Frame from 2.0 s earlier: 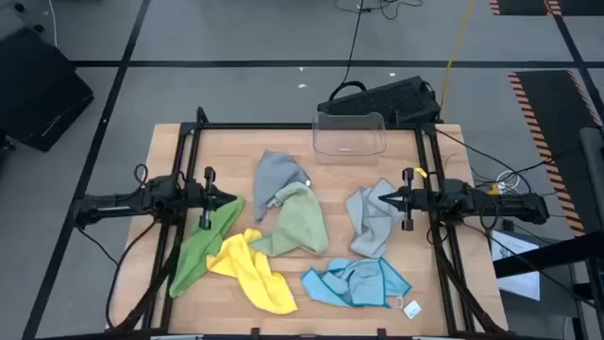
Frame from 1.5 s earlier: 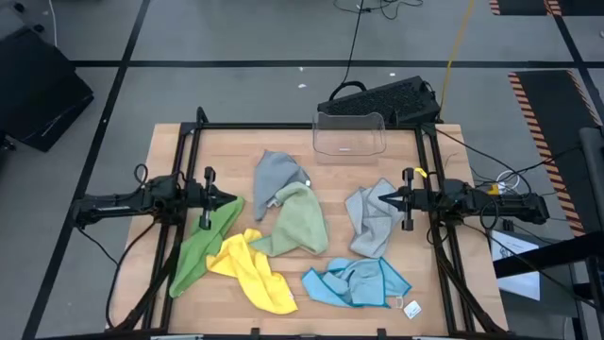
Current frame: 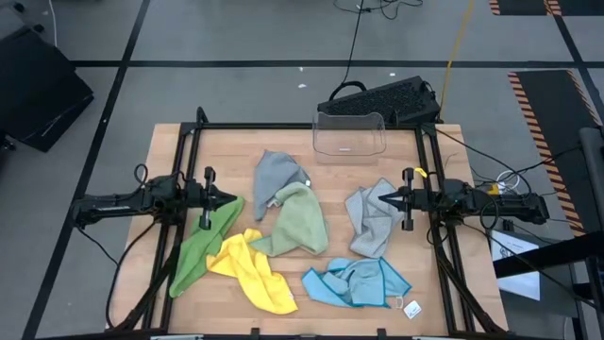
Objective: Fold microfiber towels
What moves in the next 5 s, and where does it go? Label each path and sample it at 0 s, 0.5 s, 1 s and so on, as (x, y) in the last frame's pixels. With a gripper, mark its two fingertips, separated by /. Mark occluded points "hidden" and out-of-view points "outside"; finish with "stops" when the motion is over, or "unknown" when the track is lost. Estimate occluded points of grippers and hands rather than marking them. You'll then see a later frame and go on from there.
robot's left gripper: (238, 200)/(238, 200) (238, 200)/(238, 200) (238, 200)/(238, 200) (238, 199)/(238, 200) (238, 199)/(238, 200) (238, 199)/(238, 200) (222, 187)/(222, 188) (218, 178)/(218, 179) (246, 192)/(245, 197) (263, 223)/(262, 228) (273, 244)/(272, 248)
robot's right gripper: (376, 200)/(376, 200) (376, 200)/(376, 200) (378, 197)/(378, 197) (384, 191)/(384, 191) (383, 183)/(383, 183) (374, 177)/(374, 177) (371, 179)/(371, 179) (361, 189)/(361, 189) (349, 207)/(349, 207) (341, 232)/(341, 231) (335, 281)/(336, 271)

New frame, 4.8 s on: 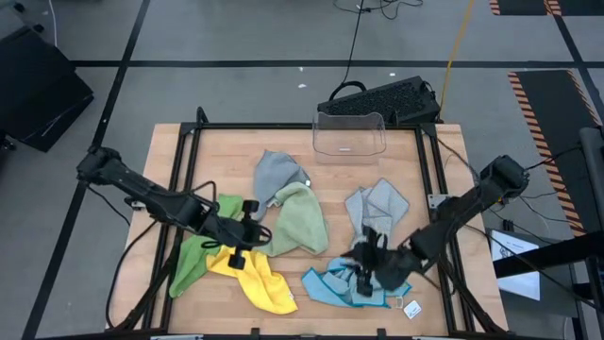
robot's left gripper: (270, 238)/(269, 243) (275, 248)/(273, 253) (276, 268)/(274, 273) (286, 271)/(285, 276) (291, 268)/(290, 273) (291, 266)/(290, 271) (293, 262)/(292, 267) (304, 269)/(304, 274) (331, 269)/(329, 284) (349, 262)/(350, 283) (337, 275)/(336, 285)
robot's right gripper: (339, 267)/(340, 260) (334, 285)/(336, 276) (341, 301)/(342, 291) (374, 326)/(374, 315) (379, 318)/(378, 307) (378, 317)/(377, 304) (376, 304)/(376, 302) (364, 284)/(364, 284) (355, 274)/(355, 274) stops

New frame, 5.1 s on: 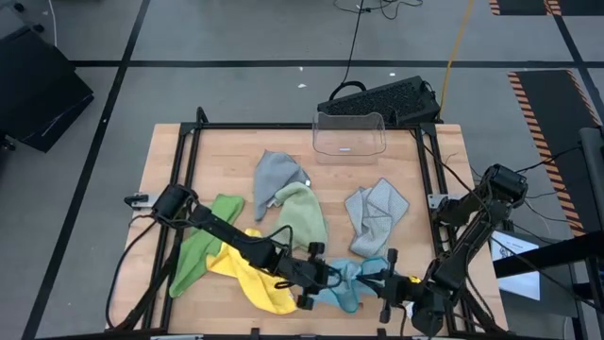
blue microfiber towel: (350, 282) (351, 283) (351, 283) (351, 283) (350, 284) (349, 285) (349, 285) (349, 285) (337, 294) (327, 276) (331, 276)
robot's left gripper: (333, 278)/(331, 287) (315, 270)/(313, 280) (312, 263)/(310, 273) (307, 278)/(307, 279) (306, 295)/(304, 299) (307, 290)/(303, 302) (310, 288)/(304, 300) (309, 295)/(309, 296) (306, 287)/(306, 288) (280, 225)/(281, 225) (298, 287)/(298, 288)
robot's right gripper: (357, 277)/(357, 277) (361, 283)/(361, 283) (361, 286)/(361, 286) (361, 288)/(361, 288) (361, 289)/(361, 289) (361, 289)/(361, 288) (361, 289)/(361, 288) (361, 290)/(361, 289) (359, 287)/(359, 286) (379, 246)/(380, 245) (384, 246)/(384, 245)

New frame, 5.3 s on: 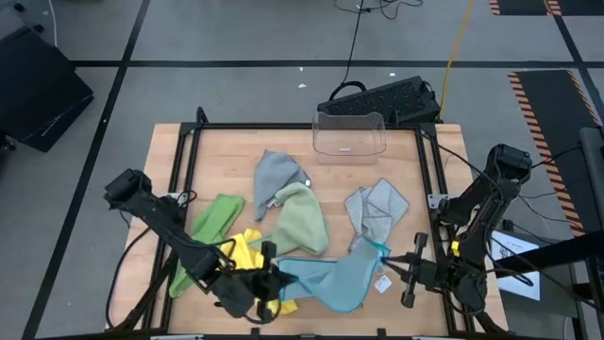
pale green towel: (295, 223) (295, 223) (295, 223) (294, 220) (278, 206) (260, 198) (268, 215) (265, 217) stops
dark gray towel: (277, 180) (277, 180) (277, 180) (277, 179) (265, 170) (247, 158) stops
robot's left gripper: (299, 277)/(299, 277) (306, 284)/(306, 285) (293, 274)/(292, 285) (316, 254)/(315, 263) (282, 207)/(282, 209) (269, 220)/(270, 222) (253, 241)/(254, 243) (229, 224)/(232, 227) (248, 253)/(253, 266) (265, 269)/(265, 276) (243, 254)/(244, 260)
robot's right gripper: (381, 260)/(381, 259) (380, 261)/(380, 260) (380, 261)/(380, 260) (380, 261)/(380, 261) (380, 263)/(380, 262) (380, 263)/(380, 262) (379, 264)/(379, 263) (378, 263)/(378, 262) (378, 263)/(378, 262) (376, 258)/(376, 258) (366, 240)/(366, 240)

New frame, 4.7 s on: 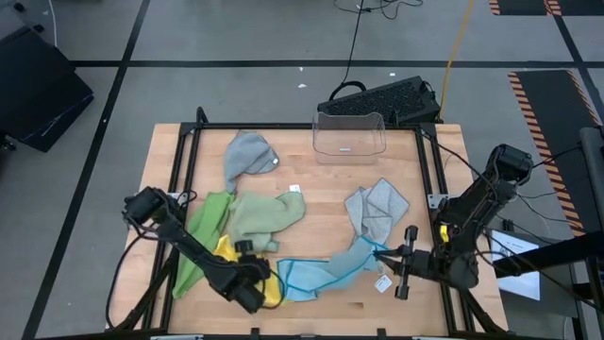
blue microfiber towel: (331, 269) (329, 267) (333, 262) (336, 256) (338, 256) (339, 258) (340, 258) (336, 258) stops
yellow towel: (250, 272) (239, 267) stops
robot's left gripper: (254, 260)/(255, 266) (253, 249)/(255, 255) (287, 264)/(287, 279) (295, 263)/(294, 274) (296, 265)/(296, 266) (298, 265)/(297, 272) (299, 256)/(299, 264) (298, 258)/(298, 258) (298, 249)/(298, 252) (296, 253)/(297, 256) (283, 247)/(283, 256)
robot's right gripper: (373, 252)/(373, 251) (361, 237)/(361, 237) (365, 225)/(365, 224) (365, 225)/(365, 224) (365, 228)/(365, 227) (371, 252)/(371, 251) (374, 259)/(374, 258) (373, 257)/(373, 256) (372, 258)/(372, 257) (375, 269)/(375, 268) (375, 269)/(375, 268)

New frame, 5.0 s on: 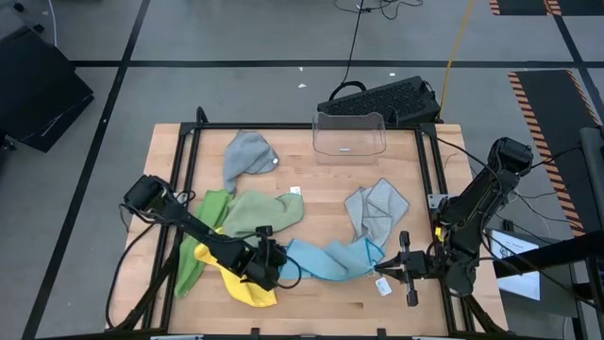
blue microfiber towel: (332, 259) (332, 259) (332, 259) (332, 260) (333, 262) (329, 267) (336, 269) (327, 278) (311, 255) (312, 249) (313, 242)
robot's left gripper: (283, 247)/(283, 256) (285, 250)/(285, 260) (293, 251)/(293, 258) (301, 257)/(301, 257) (309, 286)/(309, 286) (295, 282)/(295, 282) (278, 261)/(278, 261) (273, 233)/(273, 233) (281, 219)/(281, 219) (278, 218)/(278, 219) (270, 189)/(270, 190)
robot's right gripper: (375, 269)/(375, 268) (374, 268)/(374, 267) (374, 268)/(374, 267) (374, 268)/(374, 267) (378, 280)/(378, 279) (390, 266)/(390, 265) (402, 277)/(402, 276) (388, 252)/(388, 251) (363, 224)/(363, 223) (359, 212)/(359, 211) (363, 191)/(364, 190)

